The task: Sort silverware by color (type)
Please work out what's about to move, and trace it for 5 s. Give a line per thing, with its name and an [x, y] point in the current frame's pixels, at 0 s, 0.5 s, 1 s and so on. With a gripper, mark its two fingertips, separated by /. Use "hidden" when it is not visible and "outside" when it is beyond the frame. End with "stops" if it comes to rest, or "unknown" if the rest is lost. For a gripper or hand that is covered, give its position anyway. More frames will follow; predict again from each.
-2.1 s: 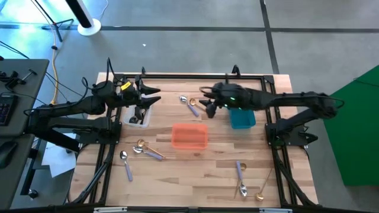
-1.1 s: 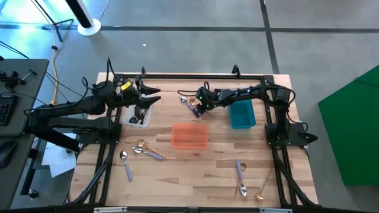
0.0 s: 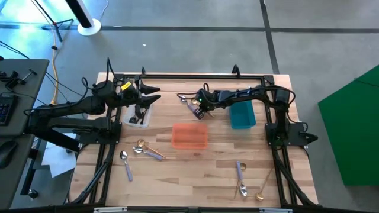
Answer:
gold spoon: [201, 108] [210, 110] [197, 107] [194, 106] [196, 105] [208, 103] [221, 101] [234, 100] [242, 107] [242, 109] [240, 110]
robot's right gripper: [203, 110]/[203, 110] [208, 111]/[208, 111] [194, 106]/[194, 106] [192, 104]/[192, 104] [192, 104]/[192, 104] [193, 104]/[193, 104] [219, 101]/[219, 101] [231, 96]/[231, 96] [241, 107]/[241, 107] [241, 107]/[241, 107] [238, 110]/[238, 110]

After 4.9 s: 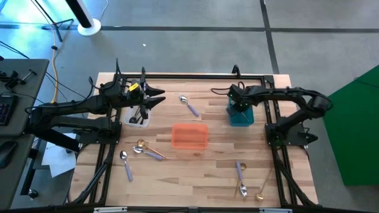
robot's right gripper: [239, 109]/[239, 109] [238, 111]/[238, 110] [236, 112]/[240, 110] [234, 106]/[239, 104] [214, 97]/[215, 93] [212, 104]/[212, 97] stops

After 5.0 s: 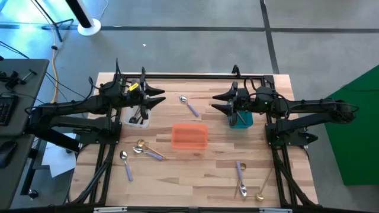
gold spoon: [151, 149] [151, 149] [151, 149] [151, 149] [151, 149] [151, 149] [151, 149] [153, 145] [162, 131] [170, 118] [173, 107]
robot's left gripper: [165, 92]/[166, 98] [159, 118]/[159, 124] [150, 137]/[149, 142] [151, 142]/[150, 148] [150, 145]/[148, 150] [148, 146]/[147, 149] [148, 148]/[148, 148] [149, 148]/[149, 148] [148, 156]/[148, 156] [172, 112]/[172, 112] [177, 97]/[177, 97]

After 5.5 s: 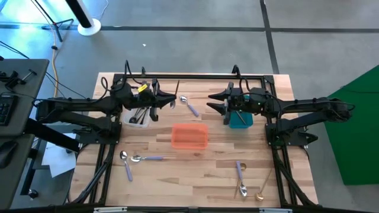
gold spoon: [175, 96] [175, 96] [175, 96] [177, 97] [180, 99] [182, 100] [182, 100] [188, 100] [195, 101] [211, 103] [218, 105]
robot's left gripper: [177, 97]/[177, 97] [177, 96]/[177, 96] [177, 96]/[177, 96] [180, 99]/[180, 99] [184, 101]/[184, 101] [184, 101]/[184, 101] [183, 100]/[183, 100] [183, 100]/[183, 101] [178, 101]/[178, 105] [170, 101]/[170, 105] [170, 98]/[170, 102]
robot's right gripper: [207, 103]/[208, 97] [207, 103]/[208, 97] [207, 103]/[208, 97] [198, 98]/[199, 92] [183, 96]/[185, 90] [179, 100]/[179, 94] [180, 98]/[181, 95] [181, 97]/[181, 97] [191, 96]/[191, 96] [212, 99]/[212, 98] [217, 99]/[217, 99]

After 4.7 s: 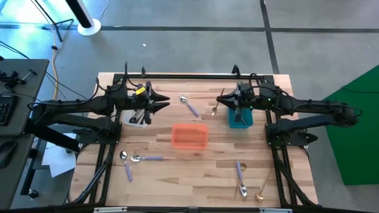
gold spoon: [218, 104] [218, 106] [218, 106] [218, 106] [218, 106] [218, 107] [217, 108] [218, 108] [223, 106] [231, 107] [236, 112]
robot's right gripper: [217, 98]/[217, 98] [217, 101]/[217, 101] [217, 101]/[217, 101] [217, 101]/[217, 101] [217, 101]/[217, 101] [217, 102]/[217, 101] [217, 102]/[217, 102] [217, 103]/[217, 103] [220, 101]/[220, 101] [235, 104]/[235, 104] [237, 106]/[237, 106]

